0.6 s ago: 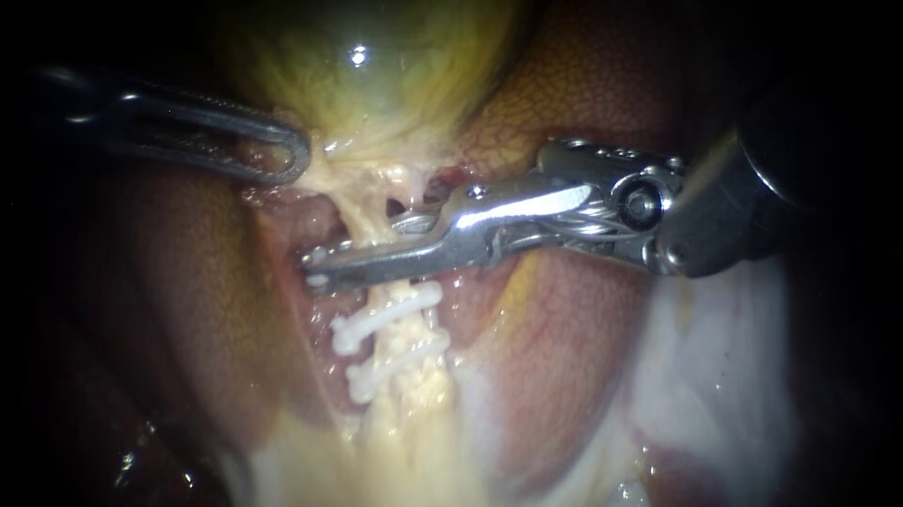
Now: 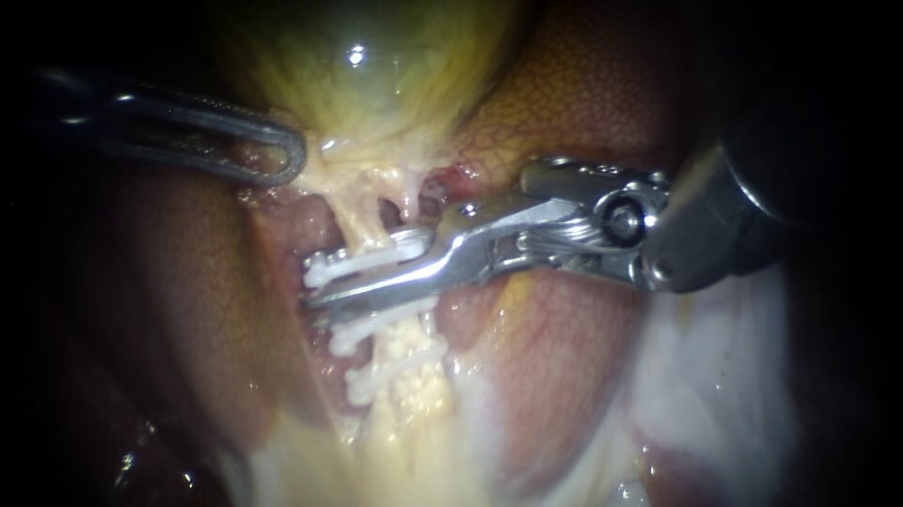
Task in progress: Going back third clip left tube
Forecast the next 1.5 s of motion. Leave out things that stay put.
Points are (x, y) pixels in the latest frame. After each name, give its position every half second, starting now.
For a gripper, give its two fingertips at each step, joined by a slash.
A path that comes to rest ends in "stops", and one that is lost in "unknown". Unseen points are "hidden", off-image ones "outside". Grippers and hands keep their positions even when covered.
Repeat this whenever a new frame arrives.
right gripper: (309, 262)/(303, 303) (377, 225)/(337, 311) (444, 245)/(441, 350) (511, 248)/(515, 358)

